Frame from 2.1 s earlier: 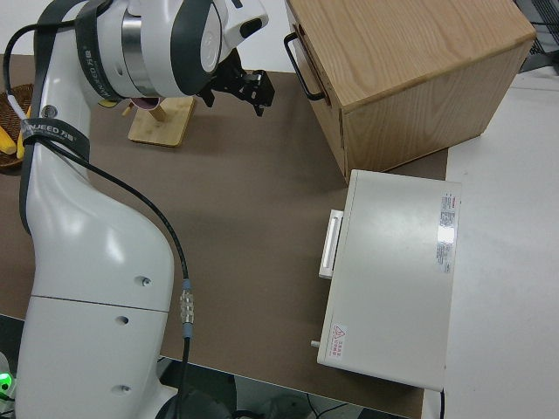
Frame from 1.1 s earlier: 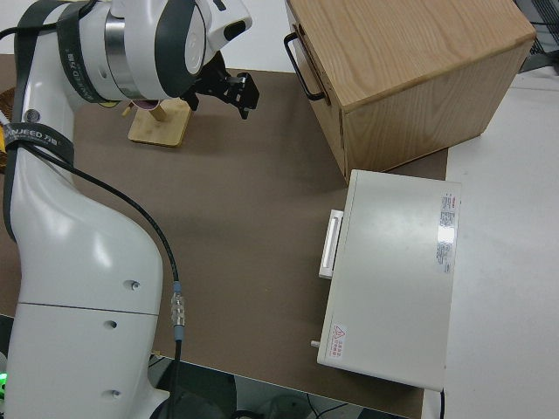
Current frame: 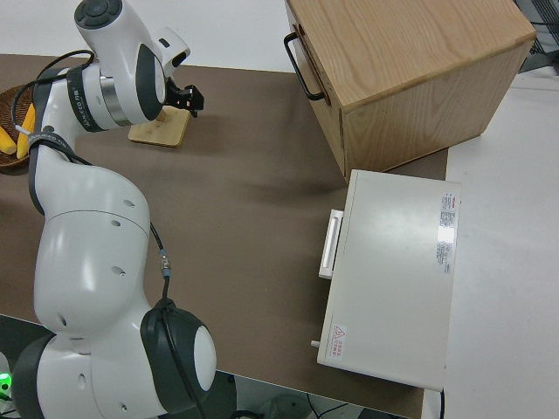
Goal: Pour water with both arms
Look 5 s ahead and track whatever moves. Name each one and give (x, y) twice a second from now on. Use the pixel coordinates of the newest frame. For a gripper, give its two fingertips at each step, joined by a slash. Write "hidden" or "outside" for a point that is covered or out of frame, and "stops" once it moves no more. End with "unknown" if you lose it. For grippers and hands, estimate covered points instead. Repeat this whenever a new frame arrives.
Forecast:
pink mug: hidden hidden (152, 93) hidden hidden hidden hidden (205, 91) (170, 124) (126, 165) (92, 186)
robot's right gripper: (194, 114)/(157, 114) (182, 99)/(148, 106) (183, 76)/(151, 88) (175, 77)/(160, 83) (169, 79)/(167, 80) (169, 76)/(167, 77) (184, 72)/(182, 73) (216, 79)/(213, 80) (215, 121)/(213, 122) (152, 167)/(150, 167) (95, 194)/(93, 194)

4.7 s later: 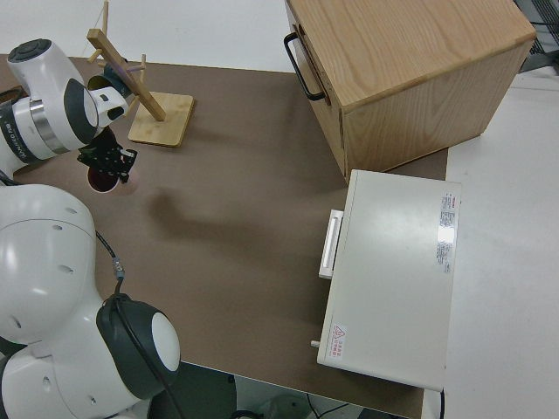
pink mug: (111, 179) (83, 190) (67, 196) (69, 196) stops
robot's left gripper: outside outside outside outside outside outside outside (7, 171)/outside (20, 200)/(3, 194) (28, 216)/(12, 209) (36, 222)/(21, 215)
robot's right gripper: (128, 178)/(126, 178) (86, 198)/(84, 197) (74, 206)/(72, 206) (80, 204)/(62, 197) (79, 195)/(48, 183) (86, 177)/(53, 163) (142, 149)/(103, 142) (222, 132)/(177, 125) (270, 130)/(221, 128) (272, 130)/(223, 128) (258, 127)/(210, 127)

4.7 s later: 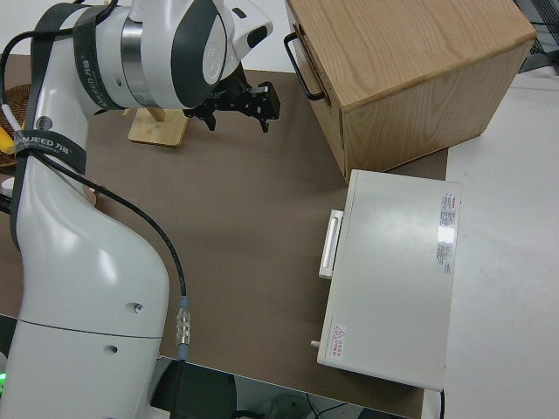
white water container: (19, 194) (18, 179) (18, 165) (15, 158) (12, 155) (11, 154) hidden hidden hidden hidden hidden
robot's left gripper: (32, 219)/(16, 212) (39, 223)/(24, 216) (41, 220)/(26, 213) (38, 221)/(24, 214) (33, 220)/(19, 212) (29, 219)/(14, 211) (28, 218)/(13, 211) (28, 214)/(13, 207) (27, 206)/(10, 198) outside outside

